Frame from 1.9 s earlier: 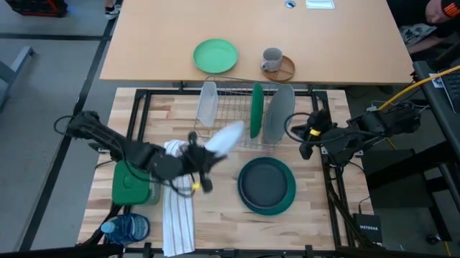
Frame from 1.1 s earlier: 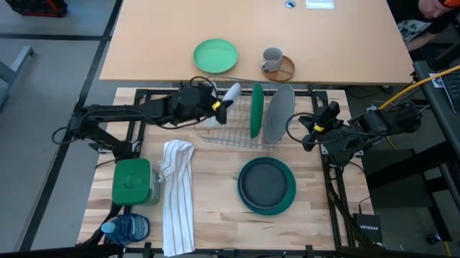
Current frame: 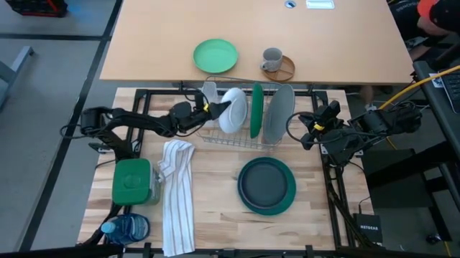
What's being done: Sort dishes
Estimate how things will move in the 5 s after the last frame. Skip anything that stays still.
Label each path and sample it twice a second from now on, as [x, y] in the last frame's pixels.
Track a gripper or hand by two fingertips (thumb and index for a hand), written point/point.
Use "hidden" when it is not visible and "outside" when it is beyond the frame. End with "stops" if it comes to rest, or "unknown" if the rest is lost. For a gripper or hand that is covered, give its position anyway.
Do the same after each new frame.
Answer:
white plate: [233, 110] [235, 112] [236, 112] [239, 110] [239, 110] [239, 112] [239, 113] [239, 113] [237, 117] [235, 121] [235, 122]
robot's left gripper: [231, 102]/[231, 102] [235, 106]/[235, 106] [233, 103]/[233, 103] [238, 101]/[238, 101] [238, 101]/[239, 101] [239, 103]/[239, 103] [239, 103]/[239, 103] [239, 104]/[239, 104] [238, 105]/[241, 105] [241, 109]/[244, 110] [243, 114]/[244, 114]
robot's right gripper: [299, 117]/[300, 115] [299, 117]/[300, 116] [298, 118]/[300, 116] [295, 121]/[296, 119] [294, 122]/[296, 121] [294, 123]/[295, 122] [294, 123]/[295, 122] [294, 123]/[295, 122] [293, 126]/[295, 124] [293, 128]/[294, 126] [293, 130]/[294, 128]

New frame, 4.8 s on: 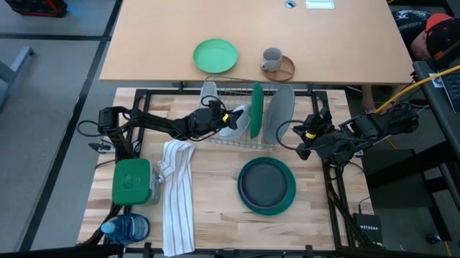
white plate: [234, 122] [235, 122] [237, 118] [239, 115] [241, 112] [242, 110] [244, 115] stops
hand on the left: [374, 110]/[369, 114] [375, 110]/[370, 114] [373, 110]/[368, 114] [371, 110]/[366, 114] [369, 110]/[364, 114] outside outside outside [329, 4]/[323, 6] [336, 1]/[331, 1] outside
hand on the right: [379, 109]/[377, 113] [379, 109]/[377, 113] [383, 108]/[380, 112] [386, 107]/[383, 111] [396, 91]/[394, 95] [414, 58]/[415, 63] [428, 54]/[421, 60] [419, 41]/[413, 49] [416, 40]/[408, 45] [424, 23]/[419, 31] [427, 16]/[420, 24]
robot's left gripper: [241, 110]/[243, 111] [243, 113]/[244, 113] [238, 102]/[238, 102] [244, 95]/[245, 95] [243, 97]/[244, 97] [243, 98]/[246, 97] [247, 105]/[251, 106] [246, 106]/[249, 108] [243, 100]/[247, 102] [238, 119]/[241, 124] [239, 164]/[239, 170]
robot's right gripper: [293, 130]/[294, 128] [293, 130]/[294, 128] [293, 129]/[294, 127] [293, 127]/[295, 125] [293, 128]/[295, 126] [293, 129]/[295, 127] [293, 132]/[294, 130] [293, 135]/[294, 133] [293, 135]/[294, 134] [292, 150]/[293, 148] [280, 166]/[280, 165]

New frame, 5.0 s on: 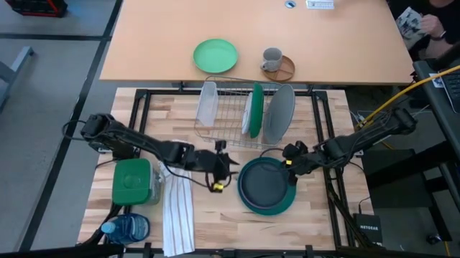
dark grey plate: [263, 185] [263, 185] [263, 185] [264, 187] [264, 189] [263, 190] [261, 192] [261, 192] [258, 196] stops
thin black cable: hidden [363, 21] [352, 22] [351, 21] [351, 16] [352, 18] stops
hand on the left: outside [361, 4]/[355, 4] [364, 5]/[359, 7] [362, 4]/[355, 5] [362, 3]/[356, 4] [362, 6]/[355, 5] [362, 6]/[355, 5] [362, 4]/[355, 4] [353, 6]/[360, 10] stops
hand on the right: [427, 16]/[420, 24] [349, 5]/[344, 8] [316, 5]/[313, 9] [314, 4]/[310, 9] [316, 1]/[313, 5] [317, 2]/[314, 6] [317, 2]/[314, 6] [316, 2]/[313, 6] [421, 34]/[417, 44] [424, 25]/[421, 32] [426, 20]/[424, 26]
robot's left gripper: [239, 164]/[239, 170] [239, 175]/[239, 181] [241, 177]/[240, 183] [241, 177]/[240, 183] [241, 177]/[240, 183] [242, 182]/[240, 188] [241, 189]/[238, 193] [239, 196]/[236, 200] [240, 195]/[236, 199] [238, 199]/[237, 200] [235, 205]/[235, 205]
robot's right gripper: [280, 166]/[280, 165] [282, 168]/[283, 167] [281, 172]/[282, 171] [280, 172]/[281, 171] [280, 172]/[280, 171] [279, 172]/[279, 172] [276, 176]/[276, 176] [276, 177]/[276, 176] [273, 180]/[274, 180] [271, 178]/[272, 178] [269, 174]/[270, 174]

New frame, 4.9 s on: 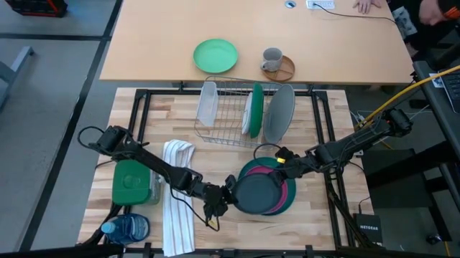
dark grey plate: [257, 193] [253, 198] [247, 183] [236, 137] [235, 109] [235, 105] [237, 108] [237, 109] [238, 114] stops
hand on the right: [425, 17]/[424, 23] [430, 32]/[426, 39] outside outside outside outside outside outside outside outside outside
robot's left gripper: [236, 204]/[235, 204] [233, 208]/[233, 208] [232, 204]/[232, 204] [229, 158]/[229, 158] [234, 120]/[234, 120] [232, 113]/[232, 113] [235, 114]/[235, 114] [237, 114]/[237, 114] [237, 117]/[237, 117] stops
robot's right gripper: [269, 174]/[270, 174] [266, 181]/[268, 179] [268, 174]/[269, 170] [286, 142]/[287, 137] [294, 138]/[295, 133] [294, 137]/[295, 132] [294, 137]/[295, 132] [294, 137]/[295, 132] stops

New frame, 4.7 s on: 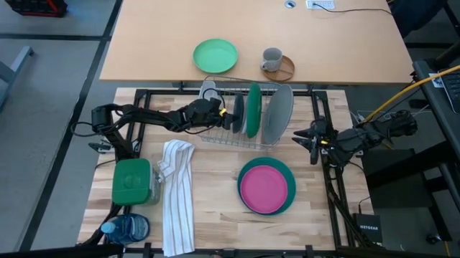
robot's left gripper: [238, 116]/[239, 117] [238, 116]/[240, 118] [237, 111]/[239, 114] [242, 138]/[242, 144] [239, 184]/[236, 190] [238, 190]/[235, 196] [244, 185]/[241, 190] [245, 180]/[242, 186] stops
robot's right gripper: [292, 139]/[294, 134] [291, 139]/[293, 134] [291, 150]/[292, 145] [287, 160]/[288, 155] [282, 170]/[284, 165] [281, 173]/[284, 169] [282, 170]/[285, 167] [281, 174]/[285, 171] [279, 176]/[283, 173] [277, 177]/[281, 174] [278, 176]/[280, 175]

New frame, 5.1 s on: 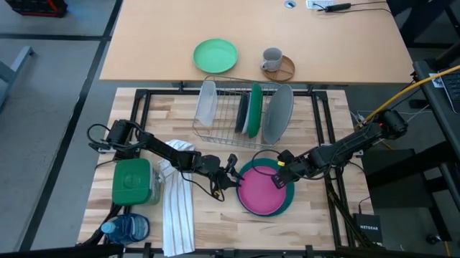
pink plate: [262, 191] [260, 193] [259, 193] [259, 193] [259, 193] [259, 193] [259, 193] [259, 193] [258, 194] [255, 198] [253, 202]
large teal plate: [265, 188] [263, 190] [262, 191] [262, 191] [262, 191] [262, 191] [262, 191] [262, 191] [261, 193] [258, 196] [256, 199]
robot's left gripper: [245, 180]/[242, 186] [245, 181]/[242, 186] [244, 185]/[241, 190] [243, 192]/[240, 197] [243, 190]/[240, 195] [243, 190]/[240, 195] [243, 190]/[240, 195] [243, 190]/[240, 195] [243, 190]/[240, 195] [243, 190]/[240, 195] [240, 196]/[236, 201]
robot's right gripper: [279, 176]/[279, 176] [279, 180]/[279, 180] [279, 181]/[279, 180] [279, 178]/[279, 178] [277, 175]/[278, 175] [277, 178]/[281, 176] [276, 183]/[281, 181] [276, 183]/[280, 182] [278, 183]/[278, 183] [278, 192]/[278, 192] [276, 194]/[276, 194]

